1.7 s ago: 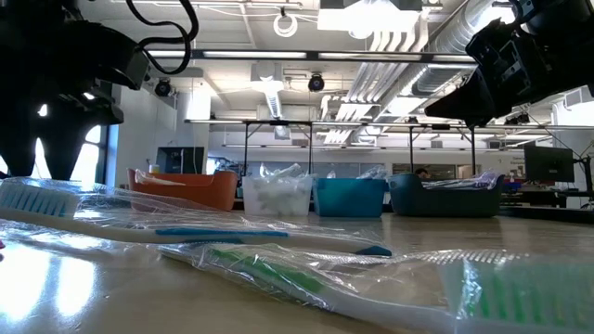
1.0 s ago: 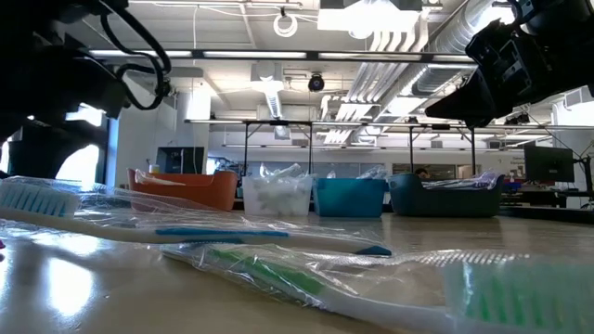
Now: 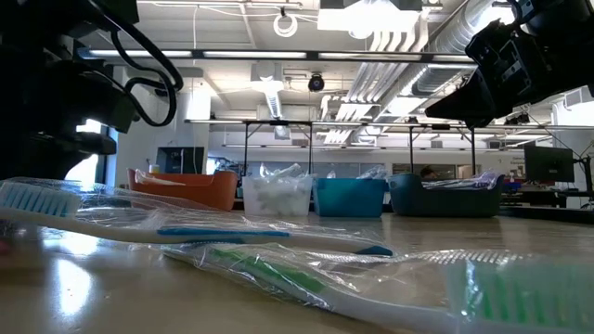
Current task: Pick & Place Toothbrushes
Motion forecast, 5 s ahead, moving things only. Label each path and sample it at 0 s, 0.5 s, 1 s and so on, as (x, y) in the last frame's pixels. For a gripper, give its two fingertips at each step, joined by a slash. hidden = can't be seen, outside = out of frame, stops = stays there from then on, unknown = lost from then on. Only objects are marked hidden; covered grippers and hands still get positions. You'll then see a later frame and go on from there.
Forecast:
wrapped purple toothbrush: (93, 221) (122, 194) (151, 167) (213, 127) (287, 80) (306, 67) (324, 80) (333, 80) (332, 85) stops
robot's left gripper: (21, 230)/outside outside (32, 197)/(32, 197) (174, 161)/(174, 161) (268, 119)/(268, 118) (282, 104)/(282, 104) (311, 122)/(311, 122) (318, 122)/(318, 122) (315, 129)/(315, 129) stops
robot's right gripper: (427, 111)/(427, 111) (427, 111)/(427, 111) (427, 111)/(427, 111) (426, 108)/(426, 108) (425, 98)/(425, 98) (404, 74)/(401, 81) (385, 61)/(380, 76) (341, 67)/(338, 82) (330, 52)/(327, 65) (328, 61)/(328, 63) (328, 62)/(328, 63)

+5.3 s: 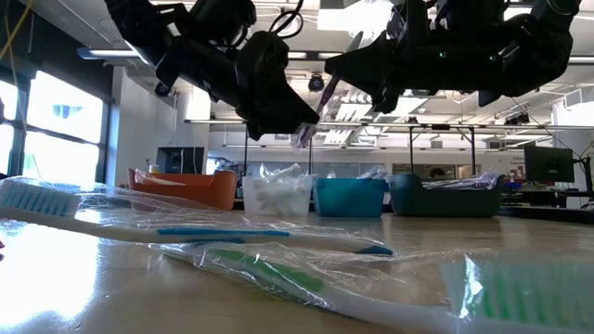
wrapped purple toothbrush: (331, 86) (331, 89) (332, 105) (355, 102) (402, 80) (423, 108) (427, 143) (430, 158) (434, 167) (445, 174) (455, 178)
robot's left gripper: (313, 133)/(317, 123) (311, 138)/(317, 125) (310, 139)/(315, 131) (271, 130)/(274, 124) (231, 124)/(231, 115) (232, 122)/(229, 111) (232, 122)/(229, 111) (231, 123)/(228, 113) (230, 126)/(227, 116) stops
robot's right gripper: (328, 62)/(328, 64) (328, 63)/(328, 65) (328, 81)/(328, 82) (345, 88)/(345, 89) (394, 64)/(395, 65) (419, 101)/(421, 102) (418, 139)/(420, 139) (420, 160)/(426, 161) (429, 142)/(446, 142) (436, 118)/(448, 119) (429, 145)/(429, 145)

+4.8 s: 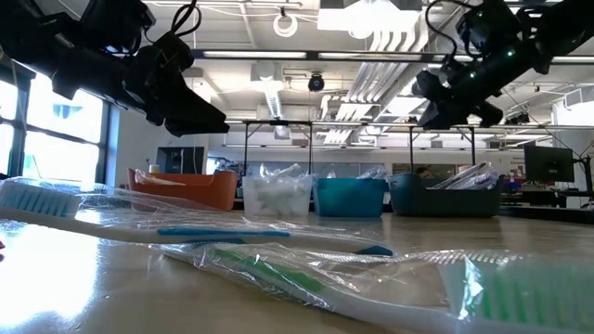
robot's right gripper: (420, 123)/(425, 126) (456, 170)/(456, 170) (480, 180)/(480, 180) (470, 168)/(470, 168) (416, 139)/(416, 139) (391, 108)/(391, 108) (351, 59)/(351, 59) (297, 65)/(297, 66) (253, 47)/(253, 47) (279, 51)/(279, 51) (283, 73)/(283, 73)

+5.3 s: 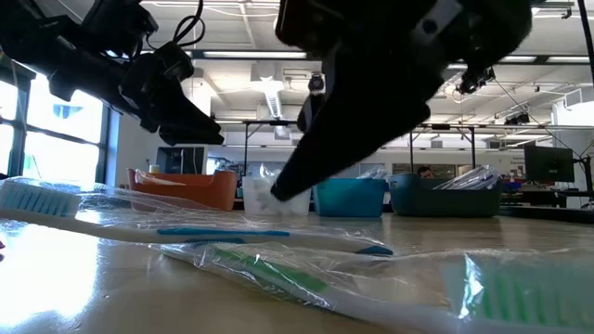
wrapped blue toothbrush: (190, 230) (190, 230) (201, 228) (253, 157) (305, 85) (357, 14) (347, 86) (349, 156) (358, 175) stops
wrapped green toothbrush: (390, 293) (390, 293) (390, 293) (399, 292) (408, 290) (418, 289) stops
robot's right gripper: (289, 175)/(285, 182) (292, 245)/(283, 246) (286, 253)/(282, 253) (319, 156)/(316, 159) outside (347, 6)/(350, 9) (357, 88)/(360, 89) (352, 154)/(355, 155) (366, 178)/(370, 178) (358, 175)/(364, 176) (351, 165)/(365, 169)

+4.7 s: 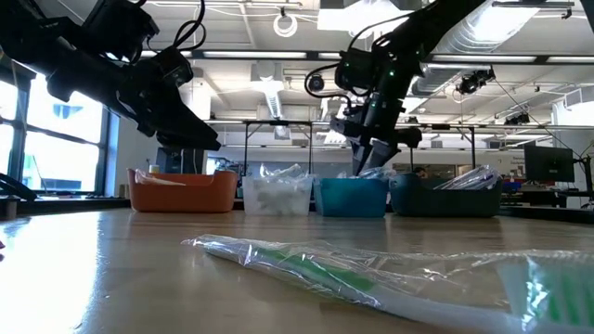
robot's right gripper: (357, 174)/(369, 175) (344, 147)/(355, 155) (319, 117)/(323, 125) (303, 89)/(306, 101) (275, 13)/(278, 33) outside outside outside outside (298, 104)/(299, 105) (272, 103)/(293, 134)

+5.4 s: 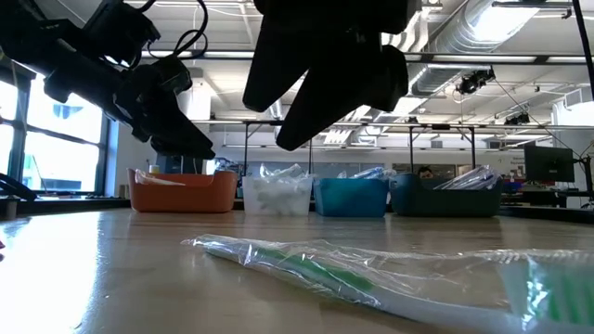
wrapped green toothbrush: (418, 289) (417, 287) (416, 284) (399, 272) (366, 249) (370, 199) (357, 30) (286, 23) (279, 59) (276, 121) (278, 159)
robot's right gripper: (267, 102)/(293, 138) (279, 212)/(305, 226) (276, 265)/(305, 271) (298, 268)/(313, 269) (288, 259)/(294, 260) (292, 196)/(294, 197) (305, 15)/(306, 17) outside (273, 45)/(274, 46) (271, 111)/(271, 111) (270, 152)/(271, 152)

